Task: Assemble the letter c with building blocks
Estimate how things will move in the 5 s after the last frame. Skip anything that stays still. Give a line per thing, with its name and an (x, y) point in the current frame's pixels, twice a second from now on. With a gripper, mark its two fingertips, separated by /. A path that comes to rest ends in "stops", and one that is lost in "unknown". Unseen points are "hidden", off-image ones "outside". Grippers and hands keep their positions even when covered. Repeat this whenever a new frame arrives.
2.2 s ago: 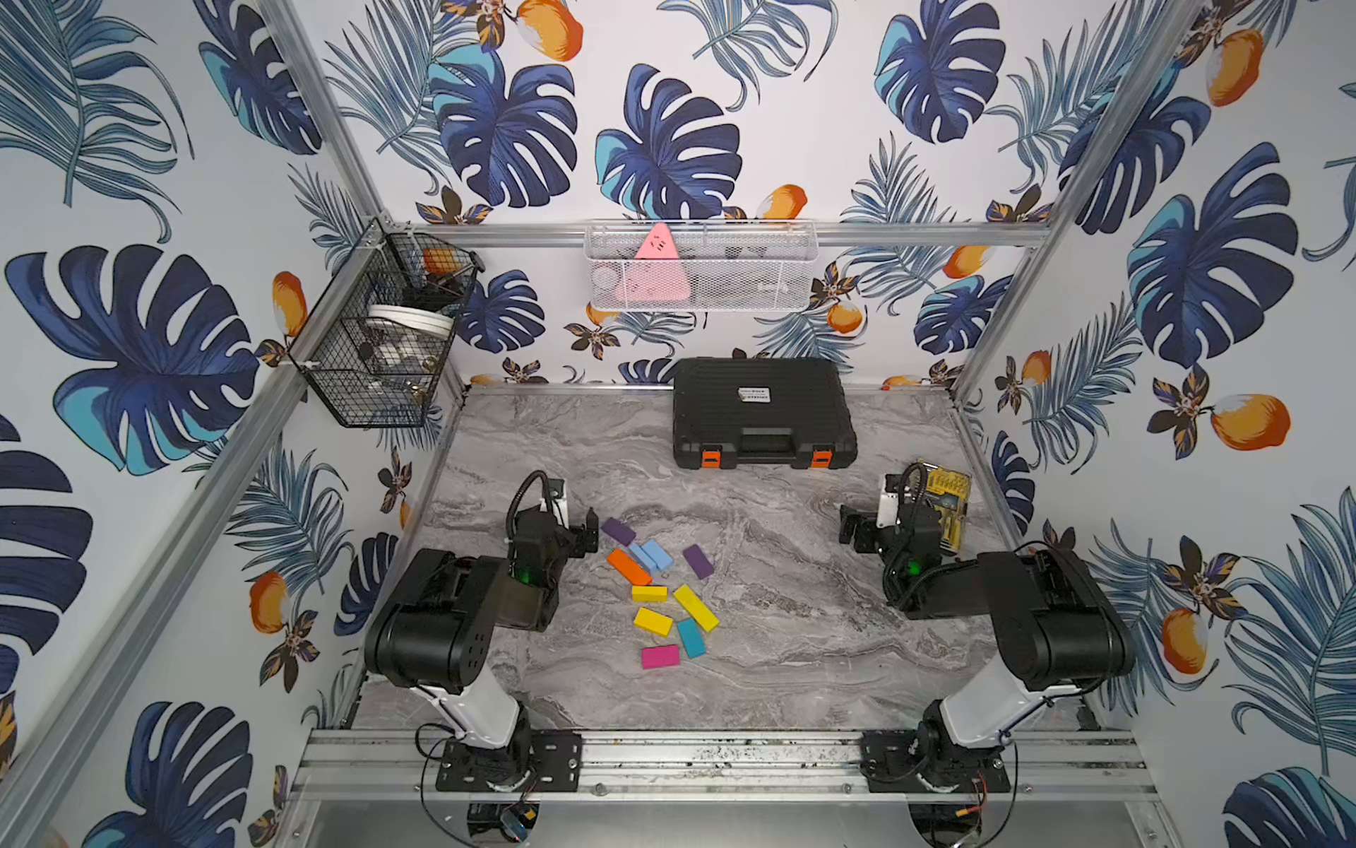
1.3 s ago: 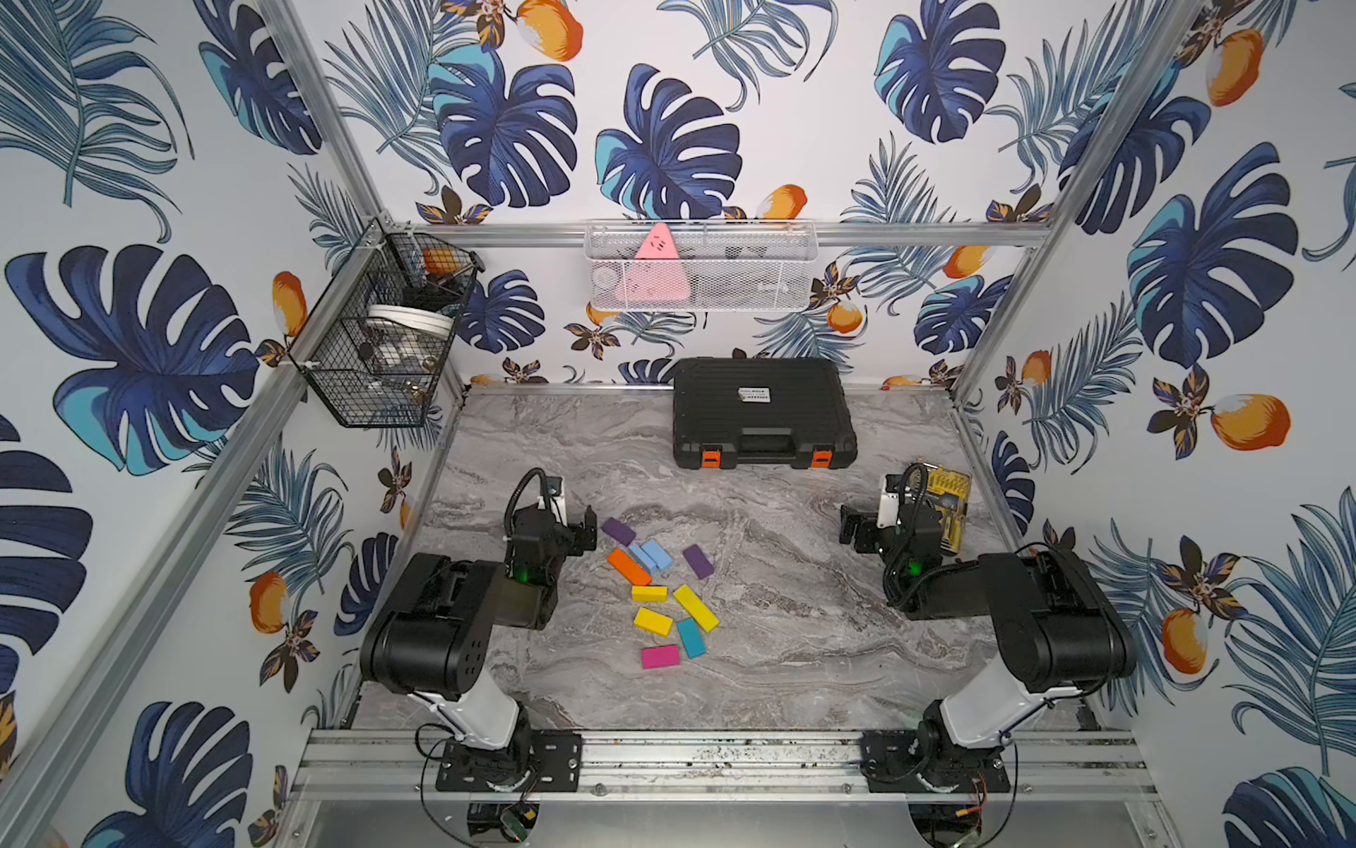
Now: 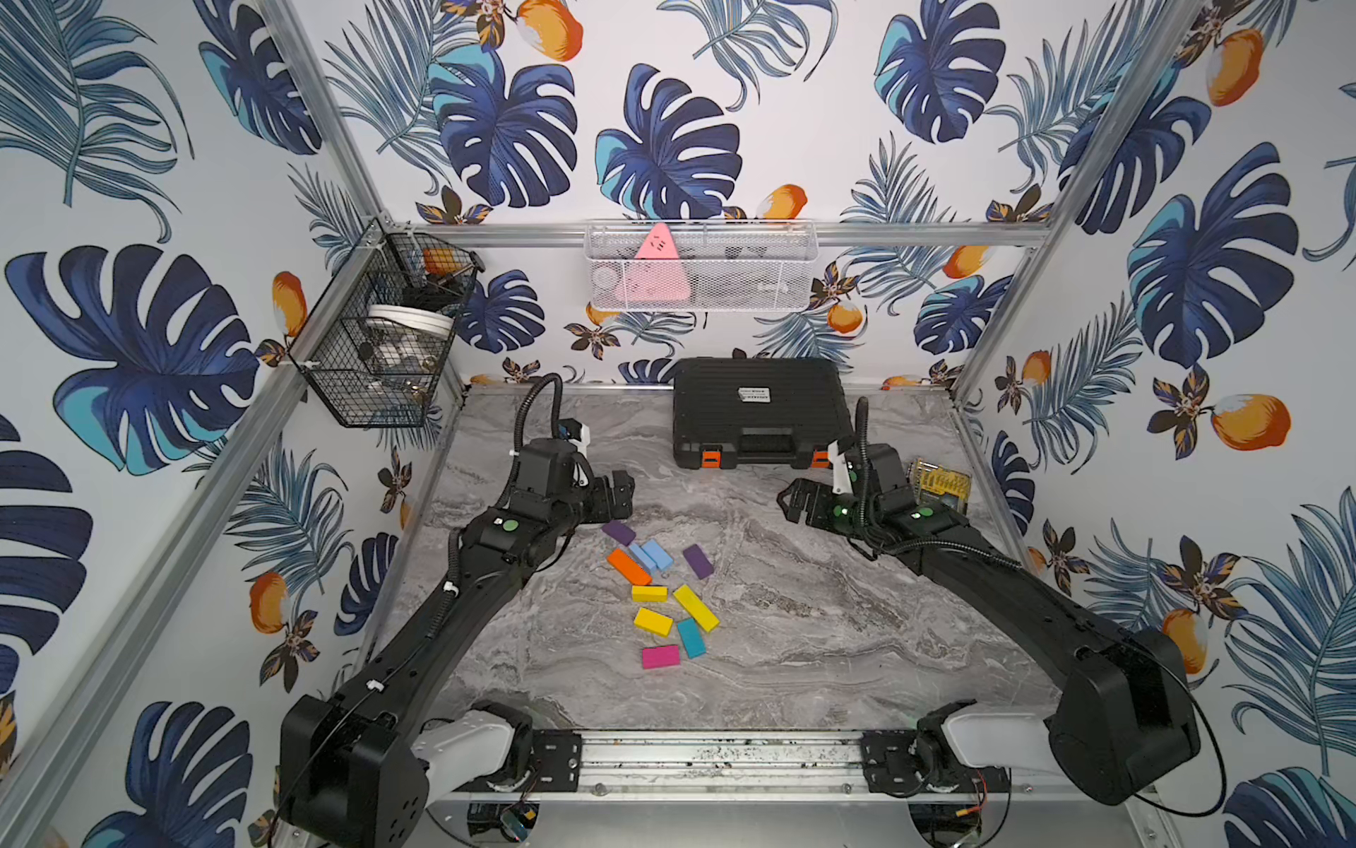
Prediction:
left gripper: (631, 511)/(631, 475) (622, 515)/(619, 479) (614, 516)/(609, 480) (604, 510)/(598, 474) (599, 506)/(592, 470) (597, 505)/(589, 469) (597, 505)/(589, 469) (599, 505)/(590, 469) (604, 505)/(593, 471) (617, 507)/(607, 472) (634, 512)/(626, 476)
right gripper: (782, 515)/(792, 481) (768, 544)/(773, 508) (760, 558)/(761, 521) (733, 572)/(727, 536) (707, 585)/(694, 551) (691, 591)/(676, 562) (696, 580)/(683, 552) (700, 580)/(687, 552) (722, 575)/(712, 547) (761, 569)/(759, 540) (775, 577)/(778, 548)

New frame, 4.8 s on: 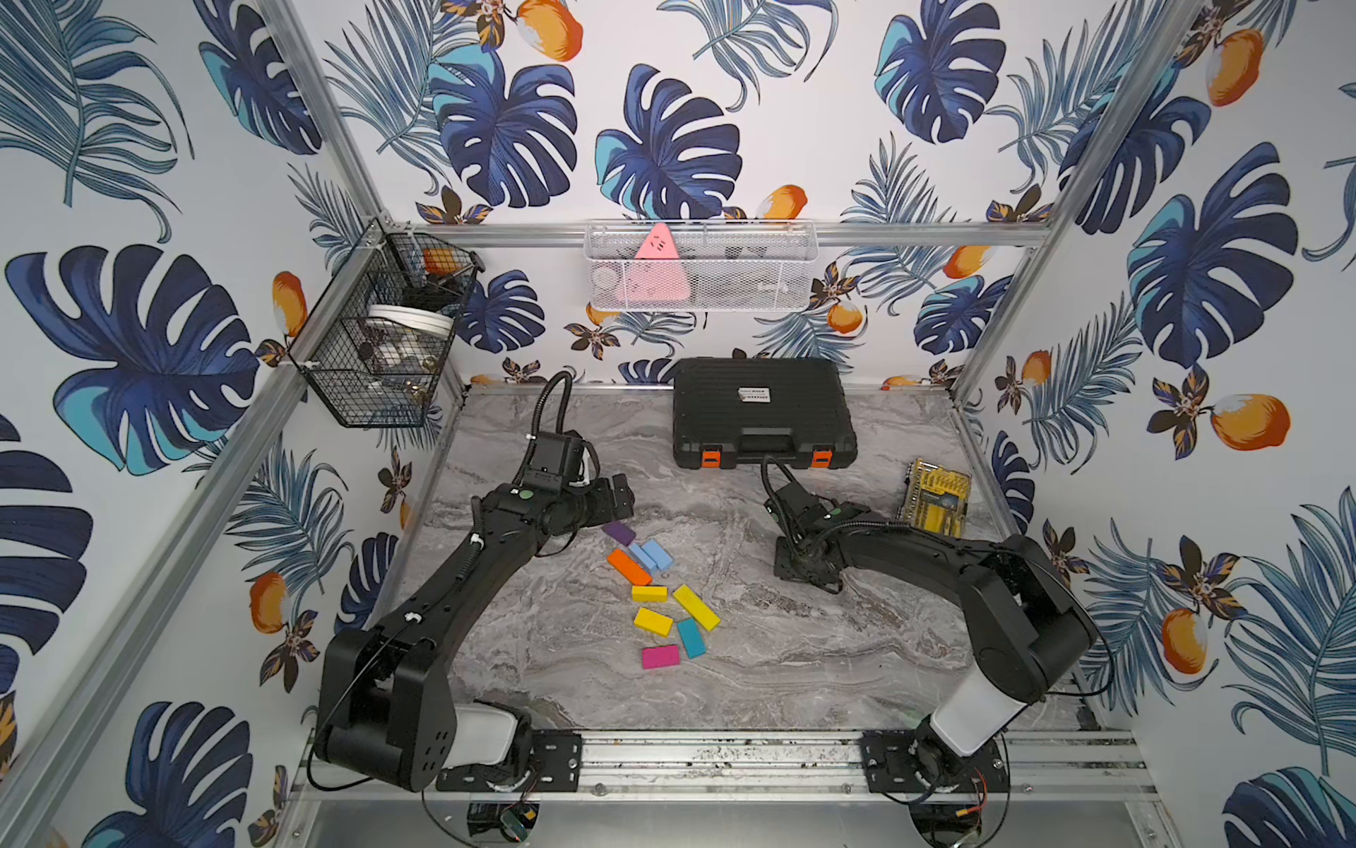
right gripper: (778, 575)/(780, 547) (771, 583)/(775, 551) (744, 575)/(748, 542) (735, 566)/(739, 530) (750, 560)/(750, 524) (755, 568)/(755, 532) (759, 569)/(759, 537) (739, 584)/(735, 550) (719, 599)/(711, 564) (700, 644)/(686, 607) (686, 686)/(668, 650)

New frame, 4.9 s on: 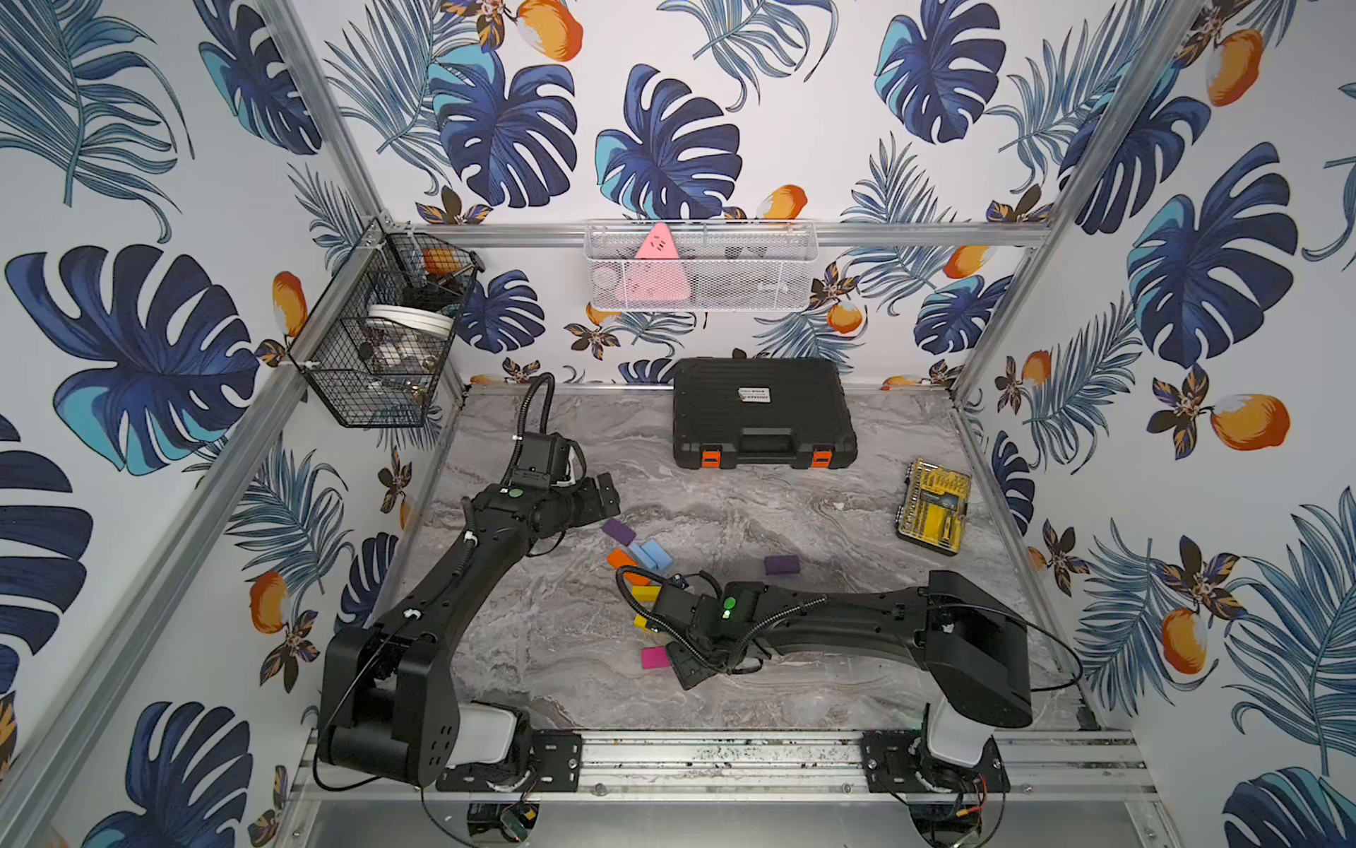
left gripper: (621, 511)/(610, 475) (619, 513)/(608, 477) (619, 513)/(608, 477) (620, 513)/(608, 477) (622, 513)/(609, 477) (627, 513)/(615, 477) (638, 513)/(626, 478) (646, 513)/(636, 479) stops
right gripper: (686, 687)/(667, 651) (686, 683)/(669, 649) (686, 674)/(671, 645) (683, 669)/(668, 641) (691, 651)/(677, 621) (719, 625)/(710, 594) (774, 591)/(775, 562) (817, 565)/(826, 537) (813, 569)/(823, 540) (807, 570)/(818, 541) (797, 561)/(810, 530)

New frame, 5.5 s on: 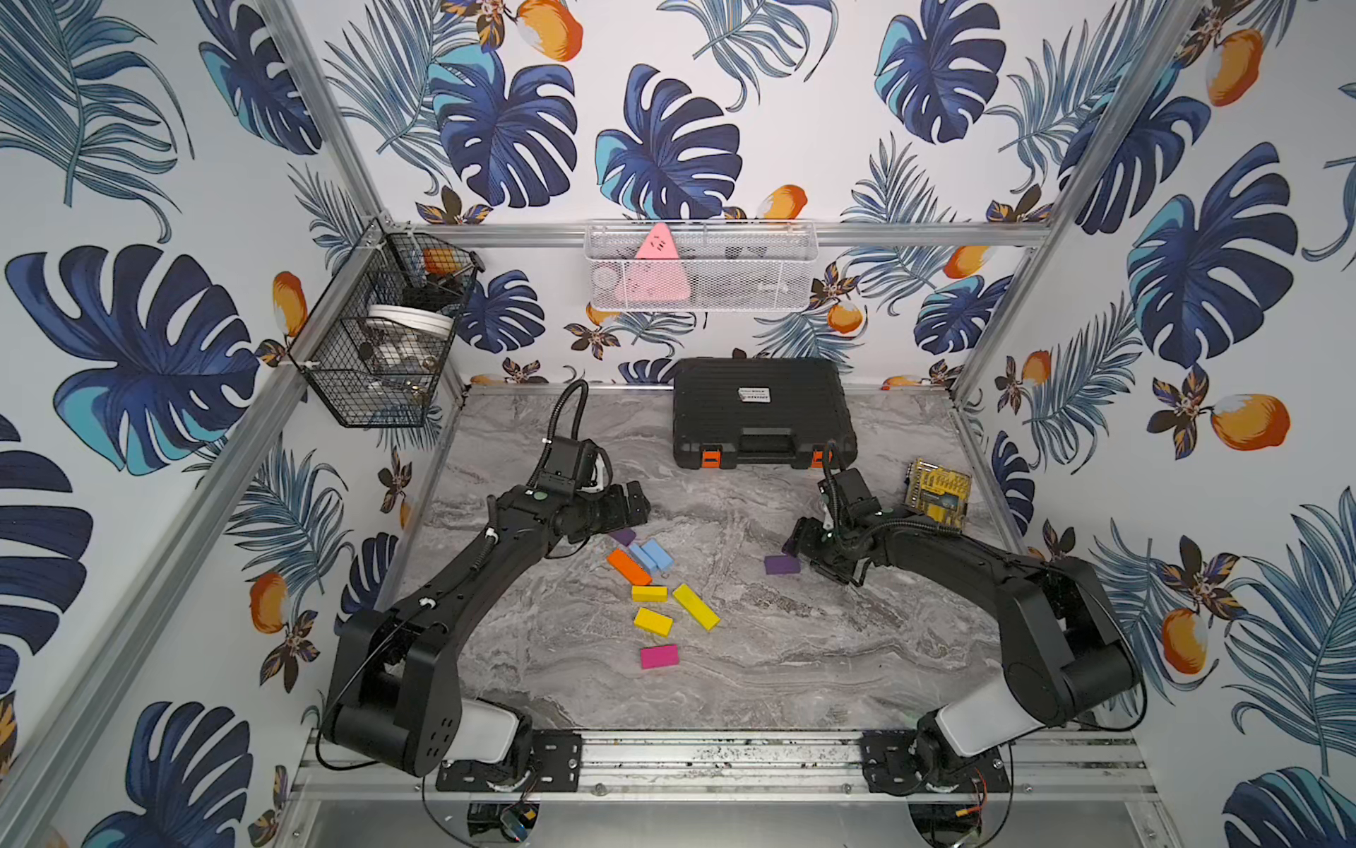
teal block: hidden (824, 562) (824, 562) (824, 562) (820, 556) (818, 553) hidden (742, 570) (742, 570) (742, 570) hidden
left gripper: (648, 517)/(640, 481) (650, 517)/(640, 481) (650, 517)/(640, 481) (650, 517)/(642, 481) (652, 517)/(642, 481) (653, 516)/(642, 480) (653, 515)/(642, 479) (663, 521)/(653, 485) (690, 536)/(681, 500) (702, 539)/(694, 503) (690, 530)/(682, 494)
right gripper: (786, 551)/(801, 519) (799, 551)/(807, 517) (801, 566)/(805, 530) (801, 562)/(805, 530) (794, 554)/(797, 522) (763, 559)/(763, 527) (720, 578)/(716, 545) (724, 586)/(719, 552) (738, 599)/(730, 563) (742, 606)/(733, 570) (733, 599)/(722, 566)

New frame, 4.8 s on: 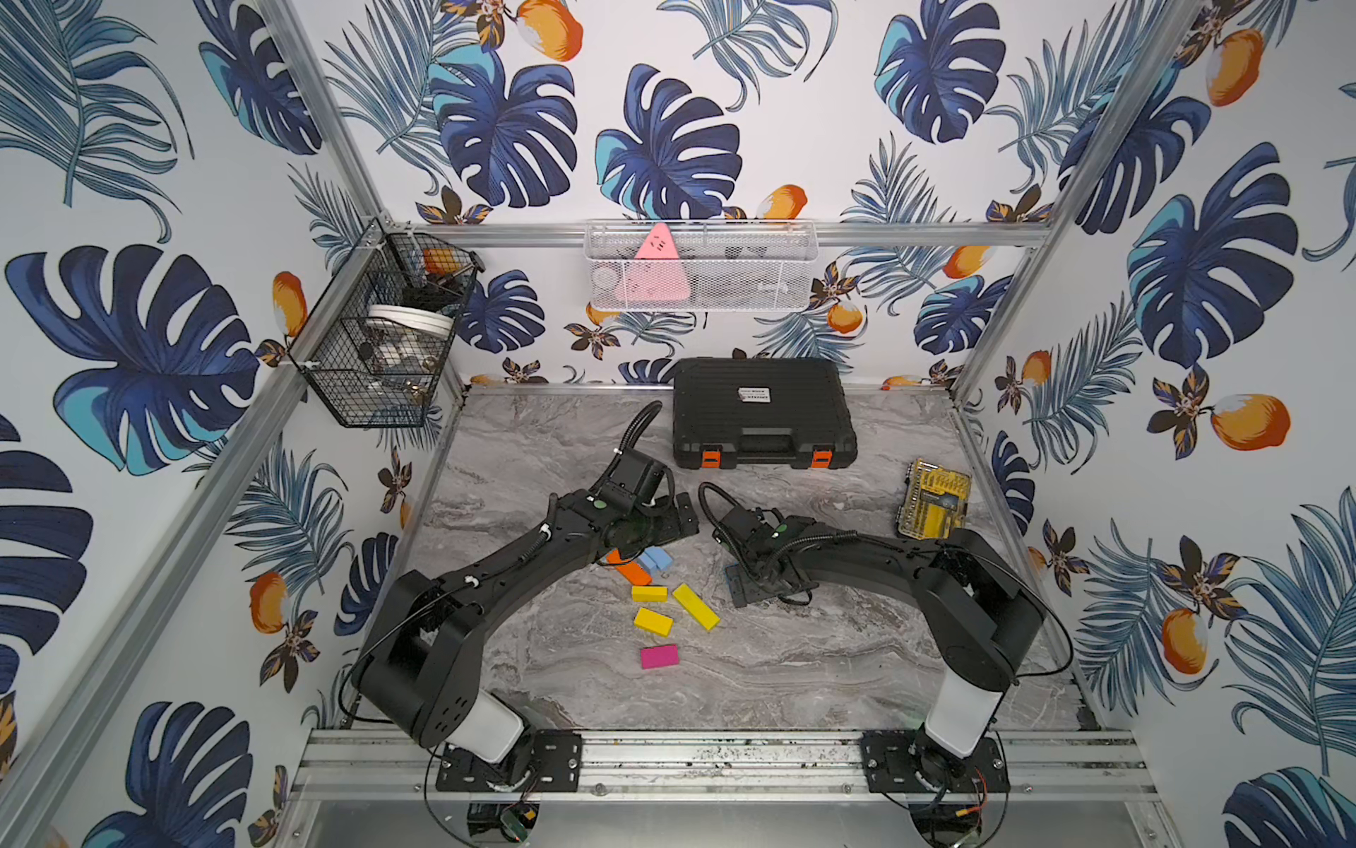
left gripper: (697, 530)/(689, 494) (689, 531)/(680, 495) (695, 532)/(684, 497) (700, 533)/(687, 498) (709, 539)/(698, 503) (727, 548)/(716, 513) (744, 552)/(735, 519) (754, 553)/(745, 519) (761, 552)/(752, 518) (769, 549)/(759, 515) (774, 546)/(763, 513)
right gripper: (737, 606)/(727, 570) (732, 593)/(722, 561) (735, 590)/(726, 558) (740, 589)/(733, 554) (756, 577)/(754, 541) (783, 561)/(786, 525) (798, 555)/(810, 521) stops

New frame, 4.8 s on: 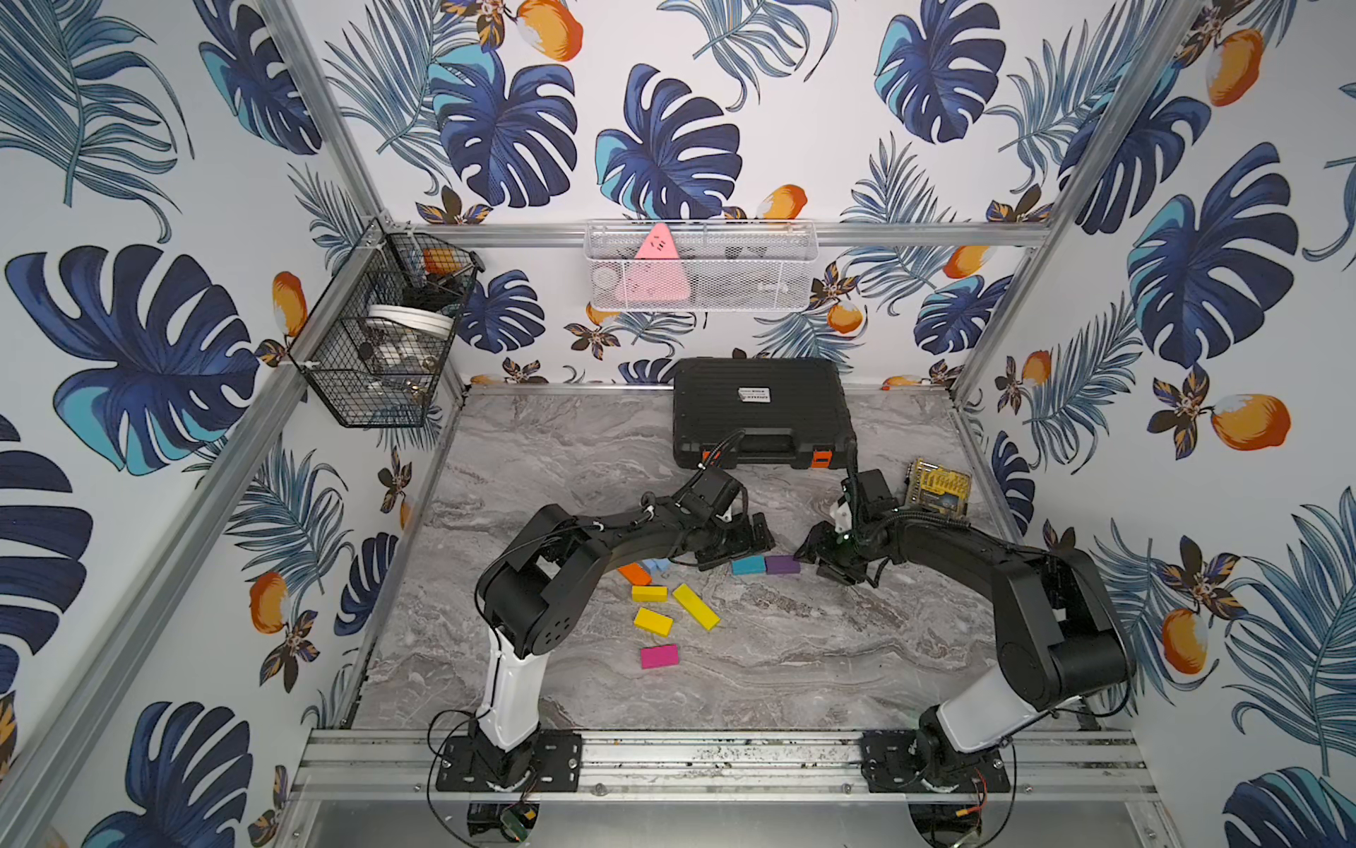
left gripper: (773, 547)/(763, 513) (775, 545)/(765, 513) (777, 545)/(767, 511) (773, 541)/(763, 507) (771, 544)/(762, 510) (775, 551)/(767, 517) (775, 545)/(766, 512) (745, 525)/(733, 494) (643, 497)/(623, 468) (623, 501)/(597, 474) (623, 503)/(596, 478)
right gripper: (794, 558)/(816, 524) (793, 558)/(816, 524) (792, 558)/(816, 524) (792, 558)/(816, 524) (793, 558)/(816, 524) (795, 558)/(817, 524) (797, 555)/(819, 522) (784, 558)/(801, 525) (719, 593)/(717, 557) (695, 633)/(676, 599) (697, 637)/(676, 604)

